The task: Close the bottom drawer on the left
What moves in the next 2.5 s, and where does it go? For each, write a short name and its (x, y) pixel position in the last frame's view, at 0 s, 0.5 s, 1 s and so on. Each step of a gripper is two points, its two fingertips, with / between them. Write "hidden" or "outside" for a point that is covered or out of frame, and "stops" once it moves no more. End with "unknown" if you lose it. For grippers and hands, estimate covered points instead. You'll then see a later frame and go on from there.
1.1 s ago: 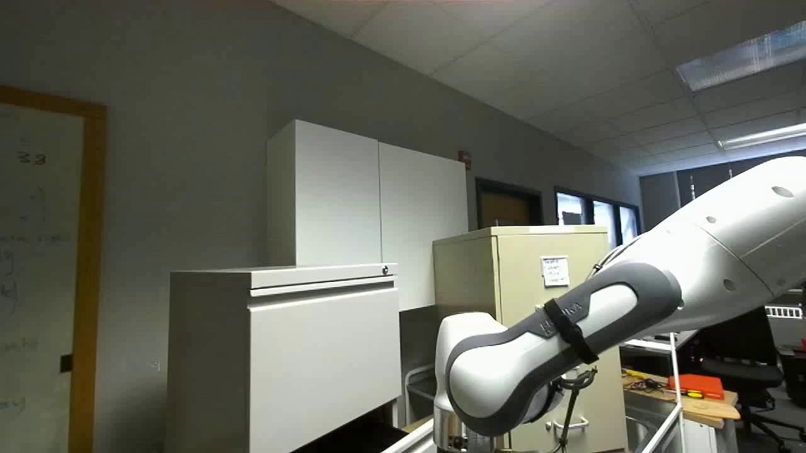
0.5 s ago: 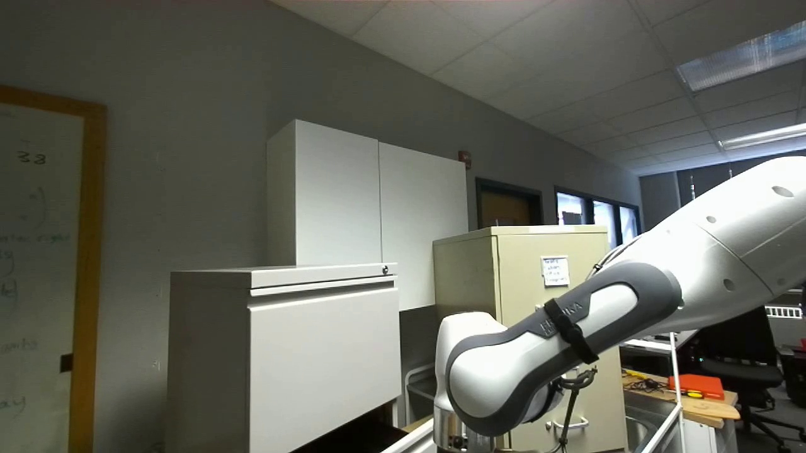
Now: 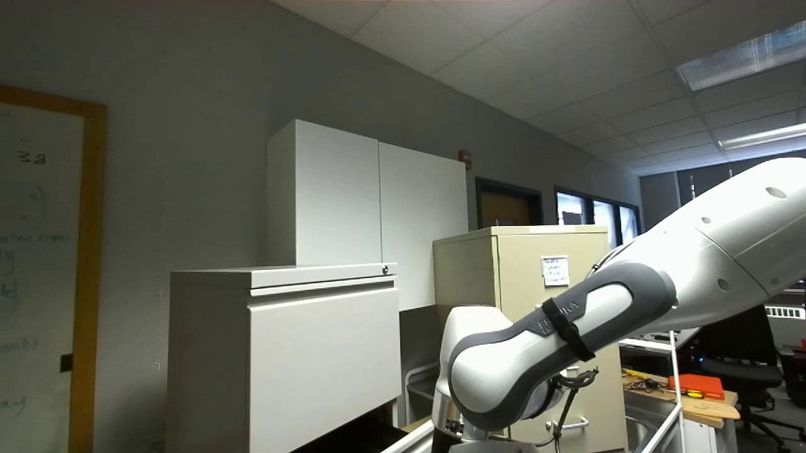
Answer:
light gray cabinet drawer: (393, 442) (392, 442) (380, 443) (358, 443) (335, 444) (328, 445)
gripper: outside outside outside (385, 452)/(384, 452) (363, 442)/(363, 442) (351, 436)/(351, 436)

